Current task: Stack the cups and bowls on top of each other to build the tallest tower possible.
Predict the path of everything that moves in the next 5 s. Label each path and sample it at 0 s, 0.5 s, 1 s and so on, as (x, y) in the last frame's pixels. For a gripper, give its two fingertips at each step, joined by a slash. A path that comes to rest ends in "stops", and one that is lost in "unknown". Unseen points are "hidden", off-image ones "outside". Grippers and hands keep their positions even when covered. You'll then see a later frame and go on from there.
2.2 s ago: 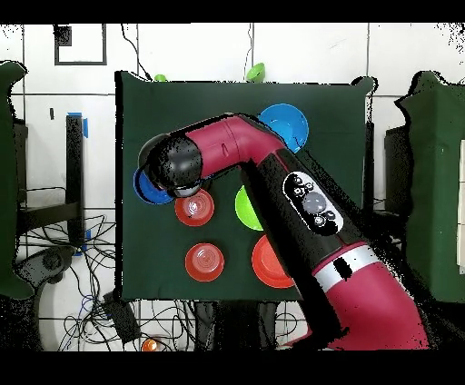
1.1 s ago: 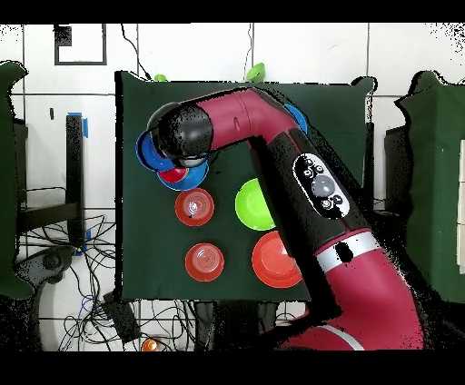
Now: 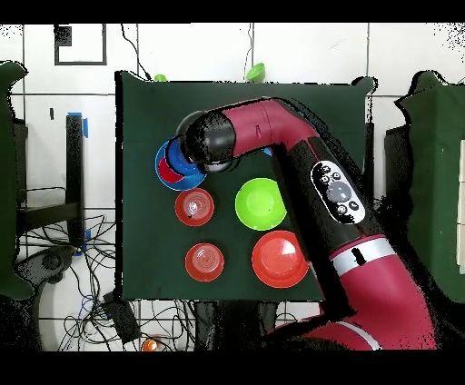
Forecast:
dark blue cup: (187, 155) (187, 157) (182, 165) (175, 162) (176, 161) (179, 158) (181, 158) (181, 159) (180, 164) (174, 174) (169, 175)
small red cup: (173, 168) (172, 168) (166, 176) (164, 177) (167, 175) (171, 170) (173, 169) (173, 170) hidden hidden hidden
gripper: (204, 148)/(204, 148) (206, 152)/(206, 152) (200, 156)/(200, 156) (194, 156)/(194, 156) (195, 154)/(195, 154) (199, 149)/(199, 149) (201, 150)/(201, 150) (201, 150)/(201, 150) (198, 156)/(198, 156) (194, 168)/(194, 168) (191, 166)/(191, 166)

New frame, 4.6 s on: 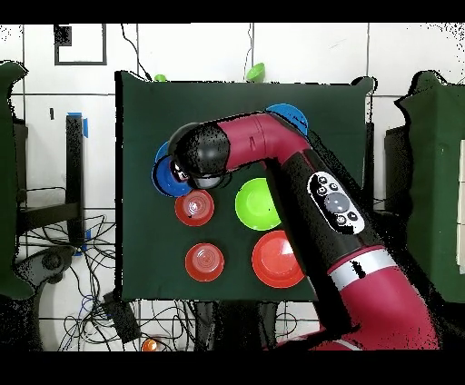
dark blue cup: (173, 176) (169, 174) (163, 174) (161, 174) (168, 174) (173, 174) (172, 174) (168, 176) (166, 177) (167, 176) (171, 173)
gripper: (193, 168)/(193, 168) (190, 165)/(190, 165) (181, 166)/(181, 166) (180, 165)/(180, 165) (188, 167)/(188, 167) (193, 168)/(193, 168) (191, 168)/(191, 168) (185, 169)/(185, 169) (182, 170)/(182, 170) (184, 170)/(184, 170) (179, 166)/(192, 161)

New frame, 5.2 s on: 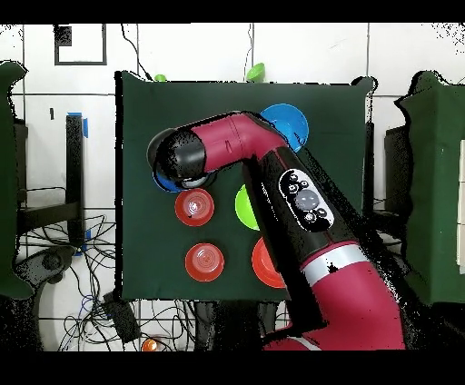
gripper: (179, 164)/(193, 158) (180, 160)/(194, 154) (182, 158)/(193, 153) (190, 152)/(190, 152) (190, 154)/(190, 154) (180, 166)/(180, 166) (172, 172)/(172, 172) (180, 175)/(180, 175) (189, 175)/(189, 175) (187, 178)/(187, 178) (182, 176)/(182, 176)

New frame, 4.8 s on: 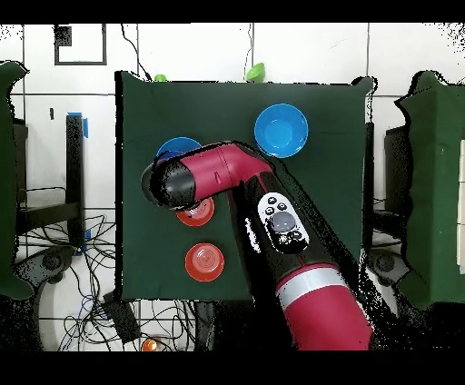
gripper: (186, 178)/(186, 178) (176, 176)/(176, 176) (171, 176)/(171, 176) (194, 170)/(194, 170) (244, 154)/(244, 154) (257, 146)/(257, 146) (238, 155)/(251, 152) (240, 160)/(254, 156) (250, 160)/(264, 156) (251, 162)/(265, 157) (244, 178)/(258, 172)

